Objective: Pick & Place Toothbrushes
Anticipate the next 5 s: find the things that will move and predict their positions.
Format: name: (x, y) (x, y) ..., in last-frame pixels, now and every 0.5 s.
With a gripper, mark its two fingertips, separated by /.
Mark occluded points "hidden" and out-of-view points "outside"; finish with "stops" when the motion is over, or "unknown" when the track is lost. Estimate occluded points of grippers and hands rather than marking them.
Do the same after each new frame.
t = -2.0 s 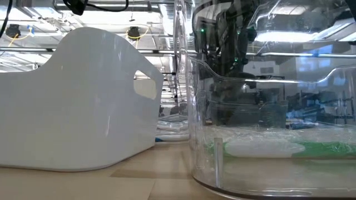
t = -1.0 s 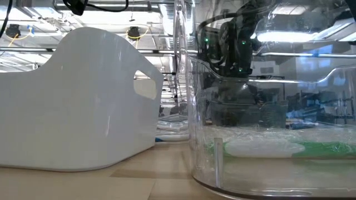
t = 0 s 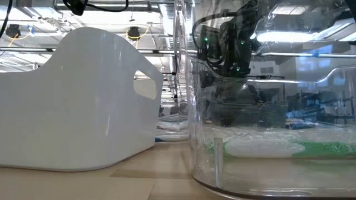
pink brush with yellow bristles: (214, 127) (218, 123) (200, 96) (174, 60) hidden (124, 4) (88, 17) (67, 26) hidden hidden hidden
robot's left gripper: outside outside outside outside outside (113, 10)/(112, 4) (88, 10)/(87, 5) (85, 6)/(84, 3) stops
robot's right gripper: (221, 132)/(221, 132) (223, 131)/(223, 131) (203, 105)/(203, 105) (176, 50)/(176, 50) outside (126, 1)/(126, 1) (89, 28)/(89, 28) (97, 52)/(97, 52) (98, 95)/(98, 95) (100, 95)/(104, 95) (72, 41)/(81, 48)

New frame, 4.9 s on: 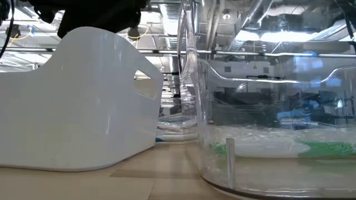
robot's left gripper: (85, 5)/(84, 3) (85, 5)/(84, 3) (86, 4)/(85, 2) (87, 7)/(86, 5) (87, 7)/(86, 5) (87, 9)/(86, 7) (98, 21)/(97, 20) (119, 16)/(119, 14) (160, 40)/(160, 38) (179, 61)/(179, 60) (180, 81)/(180, 81)
robot's right gripper: (73, 44)/(83, 51) (60, 30)/(60, 31) (54, 90)/(54, 90) (54, 91)/(54, 91) (69, 33)/(69, 33) outside (126, 12)/(126, 12) outside outside (192, 21)/(192, 21) (198, 34)/(198, 34)

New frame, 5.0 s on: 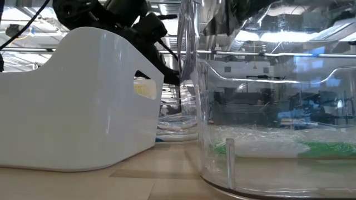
wrapped white toothbrush: (188, 126) (188, 126) (188, 126) (188, 126) (188, 126) (188, 126) (188, 126) (188, 126) (188, 126) (195, 121) (207, 112)
robot's left gripper: (180, 81)/(180, 81) (180, 90)/(178, 89) (181, 90)/(178, 88) (178, 94)/(175, 92) (145, 87)/(143, 85) (134, 52)/(131, 46) (136, 45)/(133, 39) stops
robot's right gripper: (198, 34)/(198, 34) (199, 38)/(199, 38) (200, 39)/(200, 39) (204, 53)/(204, 53) (203, 92)/(202, 93) (198, 101)/(196, 103) (197, 106)/(194, 107) (195, 106)/(193, 108) (200, 135)/(198, 134) stops

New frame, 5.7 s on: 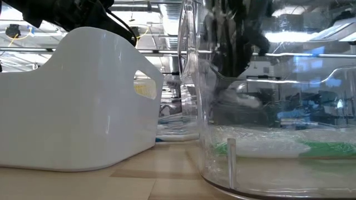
wrapped white toothbrush: (224, 99) (233, 102) (243, 104) (251, 108) (254, 114) (255, 118) (255, 121) hidden hidden hidden hidden
robot's right gripper: (212, 98)/(212, 98) (236, 77)/(236, 77) (244, 95)/(244, 95) (246, 108)/(246, 108) (252, 119)/(252, 118) (248, 118)/(246, 117) (248, 113)/(243, 108) (232, 91)/(228, 87) (220, 79)/(215, 76) (203, 55)/(198, 55) (199, 45)/(195, 46)

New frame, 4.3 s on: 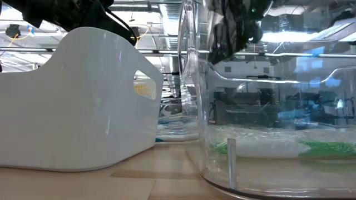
wrapped light blue toothbrush: (184, 119) (184, 119) (184, 119) (184, 119) (184, 119) (184, 119) (184, 119) (185, 118) (189, 113) (202, 106) (224, 104)
robot's left gripper: (136, 43)/(132, 35) (136, 42)/(132, 35) (136, 42)/(132, 34) (136, 42)/(132, 34) (135, 42)/(130, 33) (135, 43)/(130, 34) (136, 41)/(131, 32) (134, 37)/(128, 27) (133, 35)/(127, 25) stops
robot's right gripper: (209, 66)/(204, 63) (199, 46)/(195, 47) (197, 42)/(194, 46) (196, 44)/(195, 51) (182, 96)/(188, 100) (186, 132)/(195, 129) (196, 135)/(198, 135) (200, 132)/(200, 132) (199, 115)/(199, 115) (205, 96)/(205, 96) (224, 96)/(224, 96)

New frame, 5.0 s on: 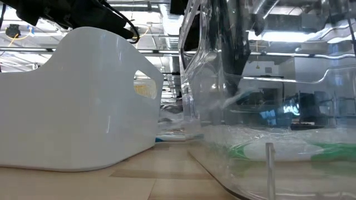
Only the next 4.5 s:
wrapped light blue toothbrush: (224, 104) (240, 85) (245, 78) hidden hidden hidden hidden hidden hidden hidden
robot's left gripper: (133, 34)/(127, 24) (134, 34)/(127, 24) (134, 34)/(127, 24) (132, 37)/(125, 28) (136, 34)/(130, 24) outside outside outside outside outside
robot's right gripper: (224, 96)/(224, 96) (246, 68)/(246, 68) (250, 73)/(250, 73) (246, 34)/(246, 34) outside outside outside outside outside outside

